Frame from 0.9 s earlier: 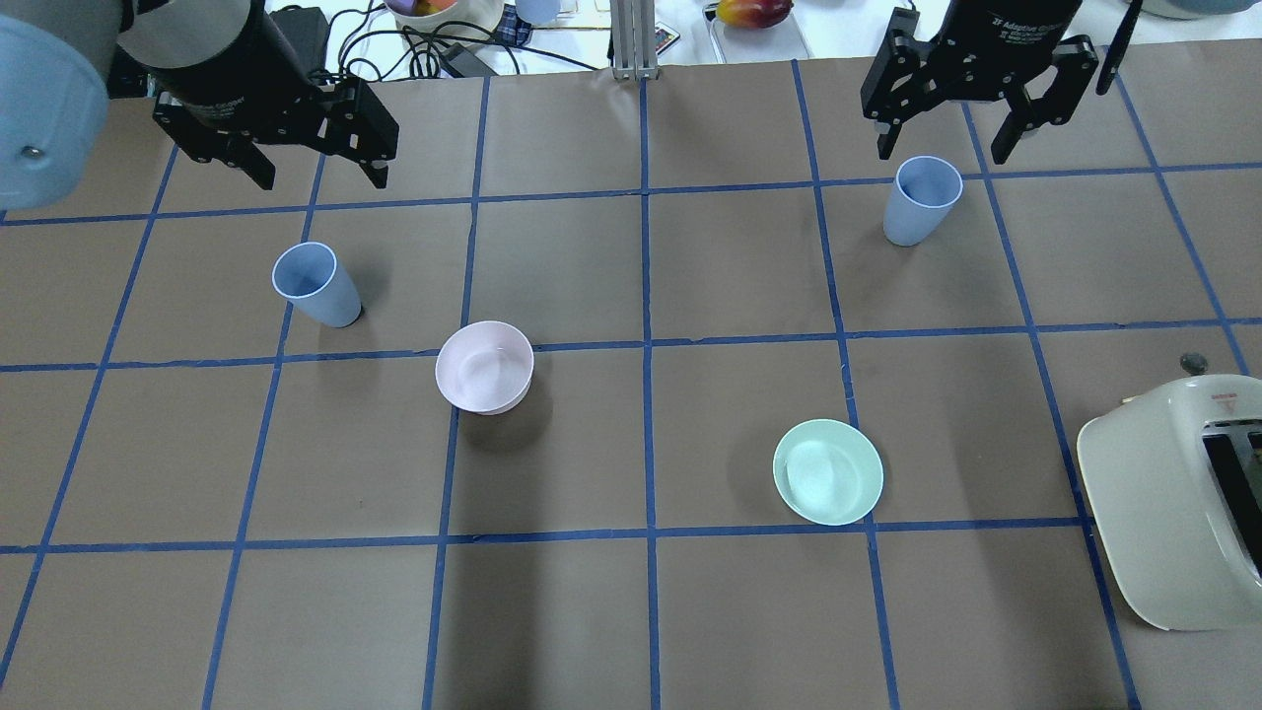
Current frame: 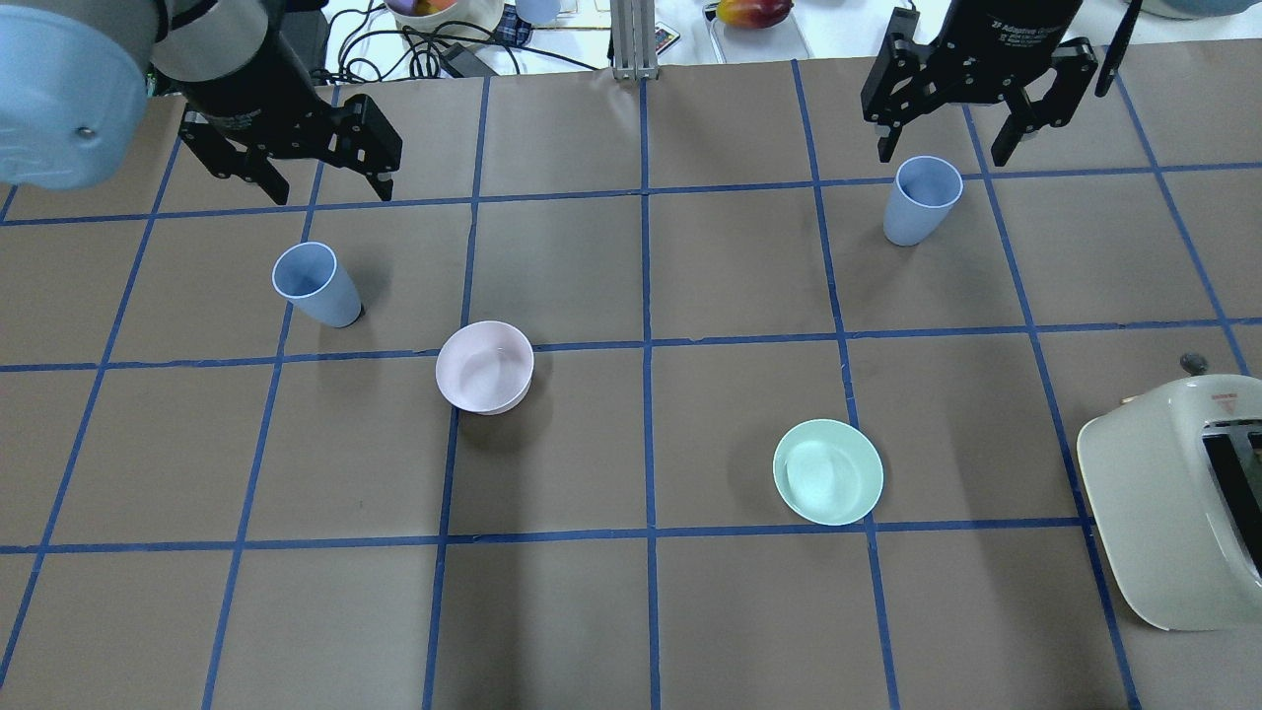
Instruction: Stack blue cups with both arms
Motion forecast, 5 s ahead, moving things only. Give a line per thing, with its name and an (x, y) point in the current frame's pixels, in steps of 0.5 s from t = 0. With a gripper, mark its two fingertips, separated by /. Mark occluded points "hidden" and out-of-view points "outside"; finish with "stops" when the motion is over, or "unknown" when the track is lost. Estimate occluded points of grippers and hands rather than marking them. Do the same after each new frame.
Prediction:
blue cup: (315, 284) (315, 284) (315, 284) (318, 277) (387, 238) (546, 208) (626, 219) (645, 225) stops
blue cup: (921, 199) (921, 199) (921, 199) (921, 199) (921, 199) (921, 199) (921, 199) (921, 199) (906, 183) (803, 133) (690, 146)
robot's left gripper: (291, 197)/(385, 193) (303, 226)/(376, 223) (304, 263)/(370, 263) (330, 273)/(352, 273) (397, 224)/(401, 225) (578, 195)/(582, 194) (656, 204)/(660, 203) (611, 186)/(659, 178) (465, 164)/(556, 154) (385, 219)/(481, 218) (357, 198)/(456, 199)
robot's right gripper: (885, 157)/(989, 162) (883, 161)/(985, 166) (898, 151)/(995, 153) (925, 130)/(1008, 128) (926, 156)/(1002, 156) (924, 176)/(996, 177) (918, 194)/(988, 196) (926, 204)/(970, 205) (946, 185)/(950, 185) (857, 131)/(861, 132) (699, 149)/(704, 151)

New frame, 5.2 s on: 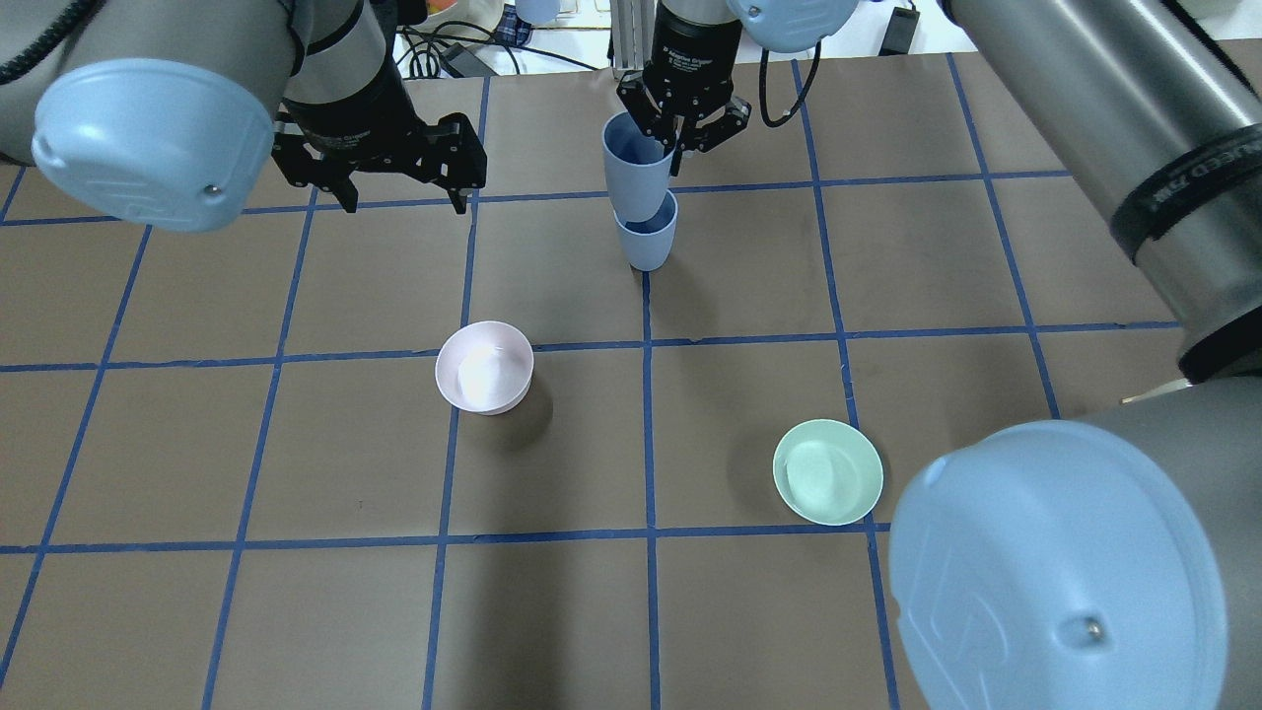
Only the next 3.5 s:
blue cup: (637, 164) (639, 185) (639, 183) (642, 195) stops
robot's right gripper: (670, 169)/(674, 170) (668, 188)/(672, 189) (667, 187)/(671, 188) (662, 188)/(677, 192) (657, 154)/(728, 174) (762, 115)/(846, 130) (851, 153)/(946, 160) (876, 167)/(977, 172)

